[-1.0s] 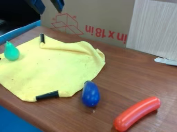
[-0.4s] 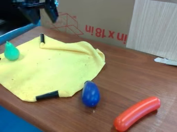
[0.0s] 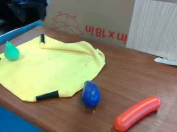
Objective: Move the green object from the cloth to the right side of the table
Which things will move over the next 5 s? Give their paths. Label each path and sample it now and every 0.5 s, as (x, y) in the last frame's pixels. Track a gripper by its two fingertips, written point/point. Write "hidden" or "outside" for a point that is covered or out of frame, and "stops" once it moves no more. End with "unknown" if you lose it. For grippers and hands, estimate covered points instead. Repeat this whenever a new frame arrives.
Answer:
green toy pear: (12, 52) (12, 52) (12, 52) (12, 52) (12, 52) (16, 52) (39, 54) (62, 55) (85, 56) (112, 66) (129, 72)
robot gripper: (23, 22)/(43, 20) (4, 30)/(23, 29) (0, 36)/(12, 36) (0, 44)/(14, 44) (1, 53)/(19, 55) (7, 53)/(22, 55) (31, 53)/(45, 54) (55, 53)/(67, 54) (78, 53)/(90, 53) (105, 62)/(118, 63) (120, 68)/(136, 69)

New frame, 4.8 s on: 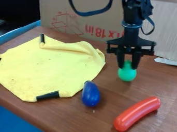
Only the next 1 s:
green toy pear: (127, 72) (132, 72) (136, 71)
robot gripper: (121, 68)/(134, 69) (118, 69)/(138, 69) (111, 64)/(136, 63)

